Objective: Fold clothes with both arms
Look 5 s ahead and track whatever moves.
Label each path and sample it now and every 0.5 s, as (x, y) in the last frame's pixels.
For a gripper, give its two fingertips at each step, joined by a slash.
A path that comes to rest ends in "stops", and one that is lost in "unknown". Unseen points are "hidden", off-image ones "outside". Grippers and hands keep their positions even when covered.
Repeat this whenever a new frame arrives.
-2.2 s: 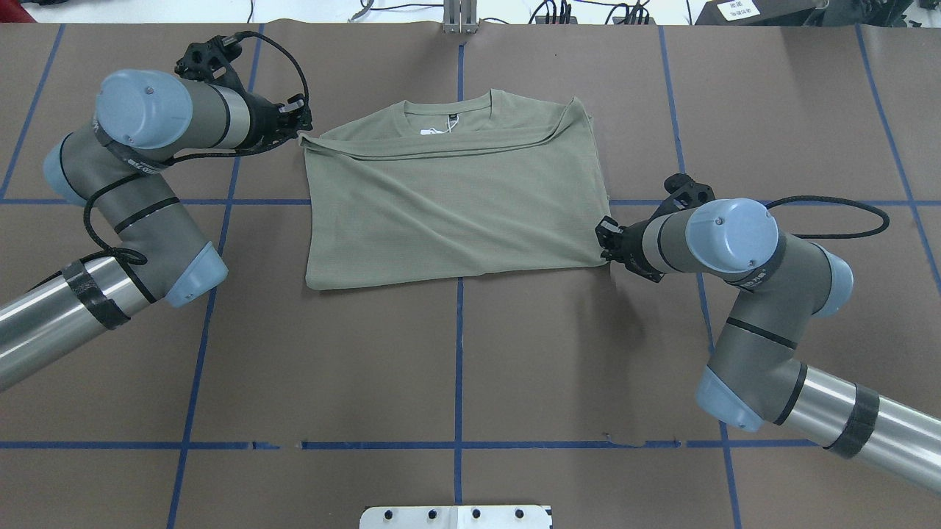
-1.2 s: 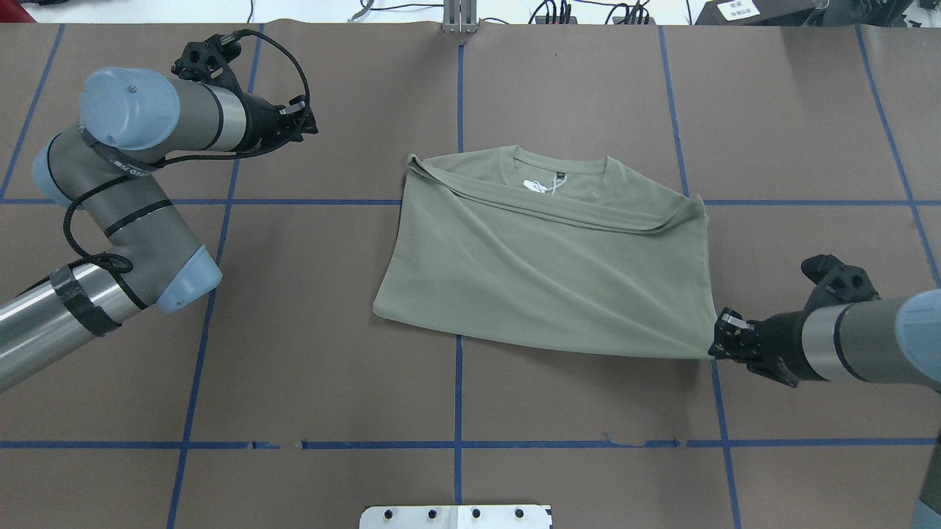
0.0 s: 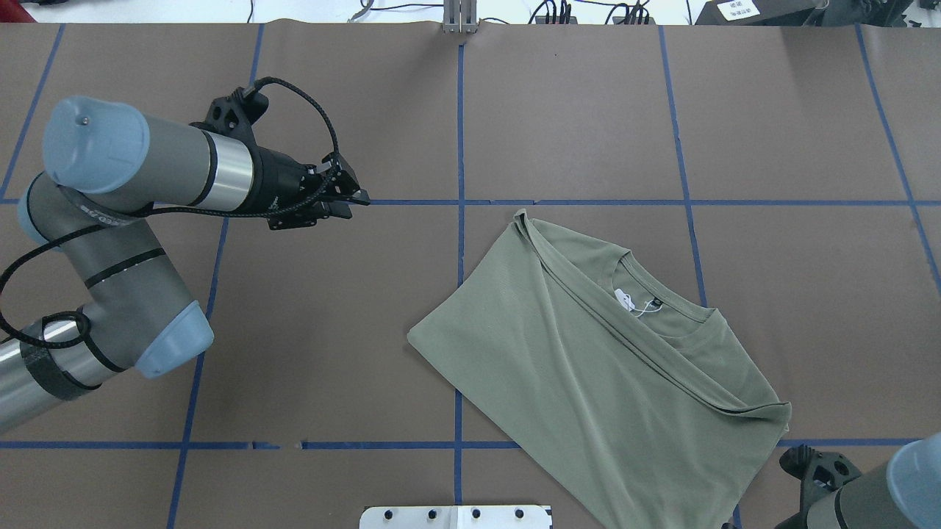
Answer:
olive green T-shirt: (603, 376) (603, 376) (603, 376) (603, 376) (603, 376) (603, 376) (538, 348) (498, 291) (482, 262) stops
robot's left gripper: (371, 241)/(388, 228) (399, 326)/(423, 310) (399, 348)/(425, 332) (405, 340)/(430, 325) (406, 339)/(429, 324) (408, 333)/(418, 327) (366, 255)/(368, 254) (371, 142)/(372, 142) (377, 100)/(379, 99) (354, 122)/(370, 113) (327, 146)/(342, 138)
robot's right gripper: outside (695, 421)/(750, 462) (689, 335)/(737, 375) (691, 330)/(738, 370) (683, 324)/(730, 363) (678, 316)/(724, 355) (677, 313)/(722, 352) (681, 295)/(725, 335) (662, 272)/(704, 313) (596, 278)/(647, 306) (529, 327)/(587, 325)

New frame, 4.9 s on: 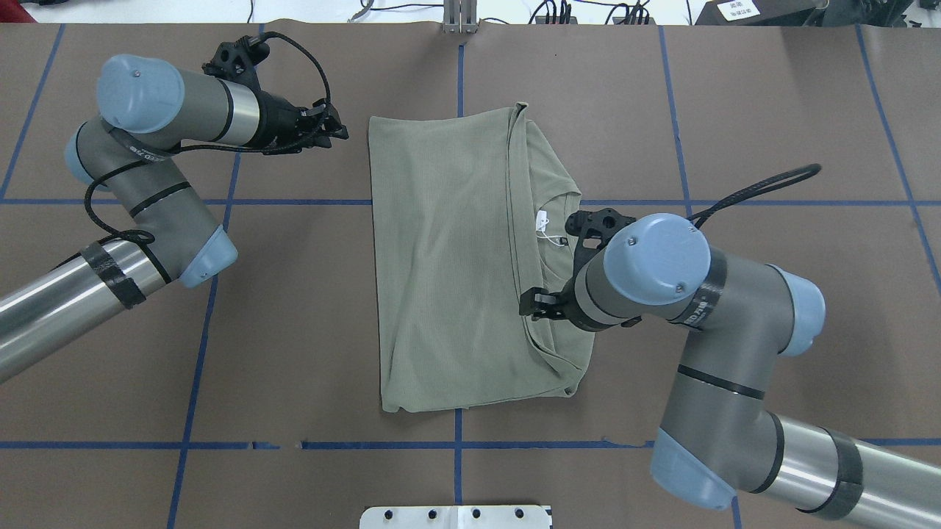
robot's left gripper: (330, 143)/(346, 135) (318, 151)/(334, 143) (312, 154)/(328, 146) (313, 155)/(328, 147) (315, 154)/(330, 146) stops
robot's right gripper: (536, 317)/(594, 322) (526, 352)/(578, 330) (527, 371)/(576, 343) (540, 368)/(561, 357) (568, 359)/(569, 358) (602, 380)/(603, 380) (588, 386)/(619, 374) (553, 360)/(611, 363) (554, 361)/(603, 393) (550, 378)/(594, 412) (554, 368)/(595, 399)

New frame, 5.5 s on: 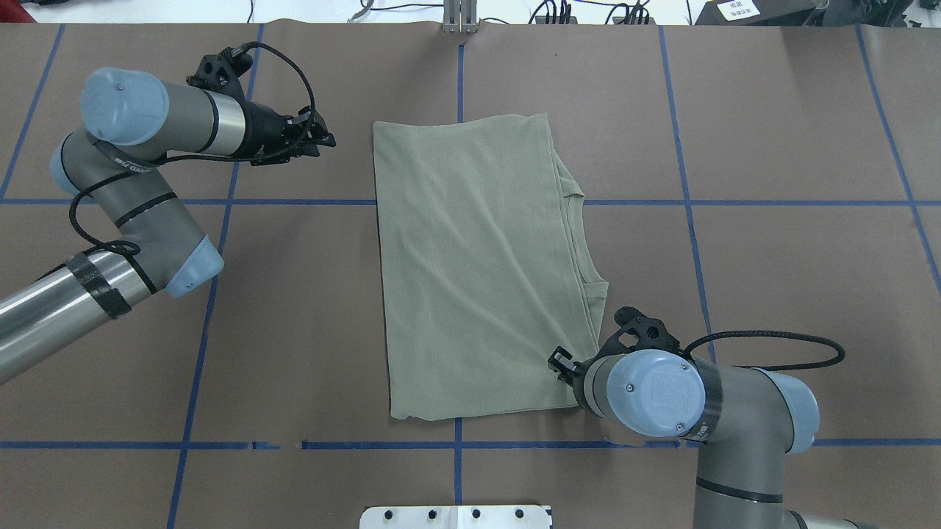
olive green T-shirt: (485, 269) (485, 269) (485, 269) (485, 269) (485, 269) (485, 269) (485, 269) (485, 269) (485, 270) (484, 275) (483, 298)
robot's left gripper: (319, 151)/(334, 142) (319, 151)/(334, 142) (325, 159)/(339, 148) (357, 255)/(371, 241) (382, 365)/(397, 348) (384, 397)/(402, 379) (388, 411)/(406, 393) (390, 412)/(405, 396) (398, 405)/(398, 404) (398, 415)/(398, 414) (372, 433)/(372, 433)
robot's right gripper: (564, 374)/(592, 396) (576, 383)/(578, 386) (571, 378)/(574, 380) (572, 376)/(575, 379) (572, 376)/(575, 378) (572, 376)/(575, 378) (571, 376)/(574, 378) (570, 376)/(573, 379) (570, 376)/(573, 379) (566, 386)/(569, 388) (572, 425)/(575, 428)

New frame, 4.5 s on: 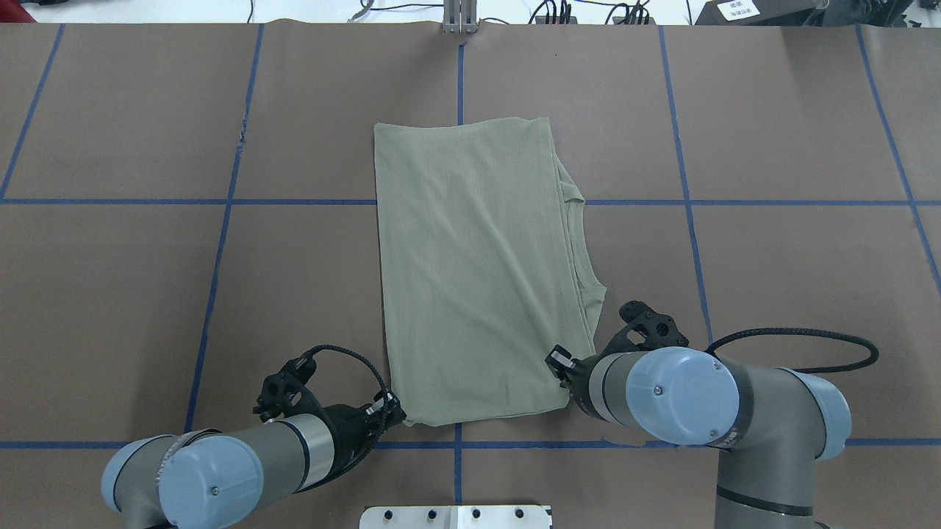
olive green T-shirt: (484, 273) (483, 295) (487, 314) (488, 305) (490, 260) (490, 251) (490, 242) (489, 236) stops
robot's left gripper: (399, 413)/(399, 413) (372, 432)/(373, 432) (374, 440)/(375, 440) (393, 395)/(394, 394) (389, 287)/(389, 286) (388, 222)/(388, 221) (387, 182)/(387, 182) (374, 160)/(378, 157) (337, 123)/(356, 115) (272, 104)/(293, 101) (105, 80)/(125, 83)
robot's right gripper: (567, 383)/(570, 386) (571, 422)/(574, 425) (574, 443)/(578, 445) (584, 389)/(587, 393) (577, 284)/(579, 288) (566, 225)/(569, 228) (556, 199)/(559, 202) (562, 179)/(566, 182) (603, 113)/(645, 127) (686, 91)/(736, 103) (844, 81)/(899, 82)

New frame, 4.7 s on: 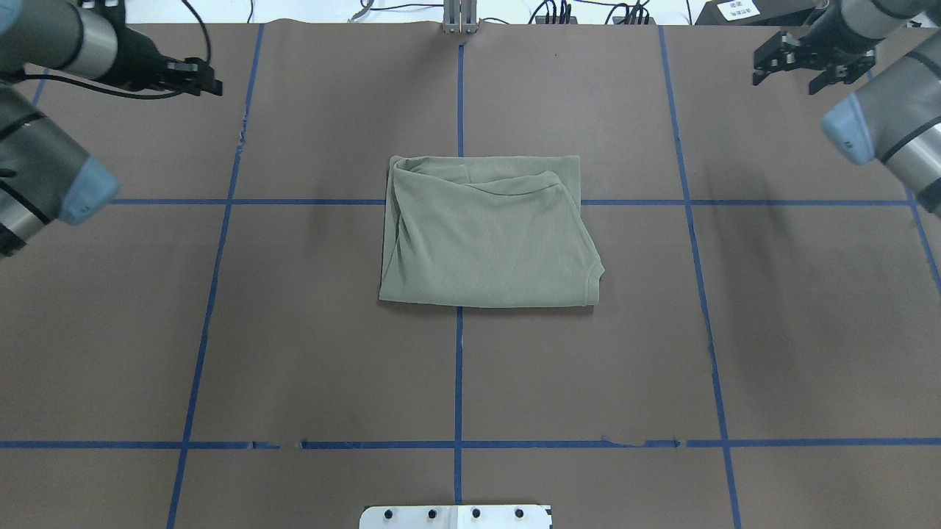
robot's left gripper: (195, 90)/(216, 90) (20, 71)/(41, 77) outside outside outside outside outside outside outside outside outside
robot's right gripper: (762, 83)/(814, 90) (921, 94)/outside outside outside outside outside outside stops

